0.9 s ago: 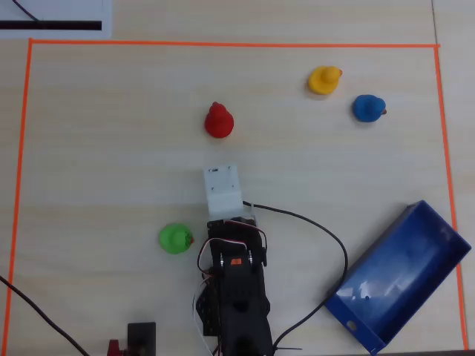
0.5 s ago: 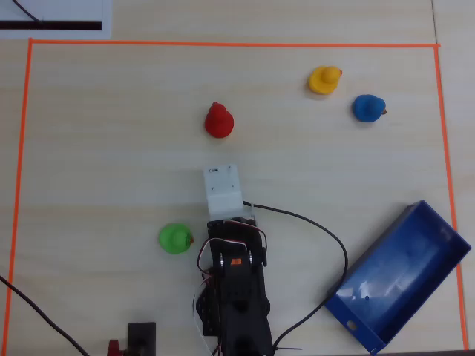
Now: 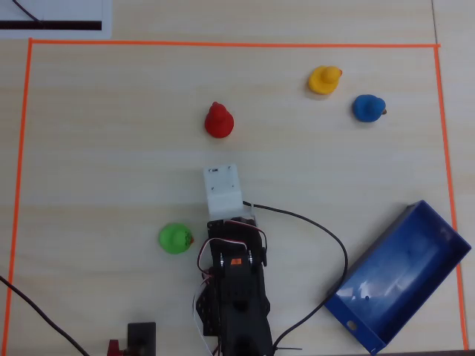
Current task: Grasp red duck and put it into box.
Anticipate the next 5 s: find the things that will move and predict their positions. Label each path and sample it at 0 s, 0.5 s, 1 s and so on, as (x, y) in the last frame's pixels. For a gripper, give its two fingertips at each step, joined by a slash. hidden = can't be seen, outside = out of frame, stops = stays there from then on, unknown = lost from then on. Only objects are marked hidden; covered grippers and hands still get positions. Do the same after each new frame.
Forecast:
gripper: (230, 222)/(226, 223) (230, 222)/(226, 223) (230, 222)/(226, 223) (230, 222)/(230, 222) (230, 224)/(230, 224) (223, 179)/(214, 181) (213, 116)/(194, 117) (222, 93)/(194, 93) (228, 114)/(199, 115) (228, 117)/(199, 118) (234, 112)/(229, 112)

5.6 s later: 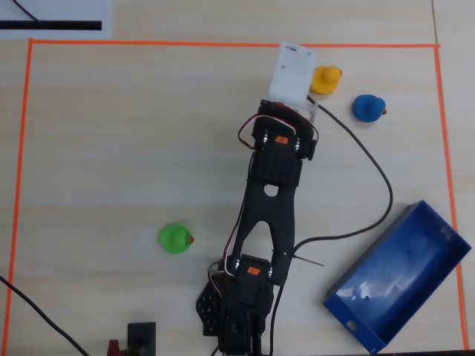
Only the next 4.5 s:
red rubber duck: (281, 117) hidden hidden hidden (413, 253) (411, 246) stops
gripper: (281, 113)/(276, 111) (413, 181)/(409, 177) (425, 248)/(422, 243) (426, 250)/(423, 245) (442, 254)/(437, 245) (443, 254)/(435, 240) (387, 187)/(387, 187) (249, 219)/(249, 219) (233, 222)/(233, 222) (230, 222)/(230, 222)

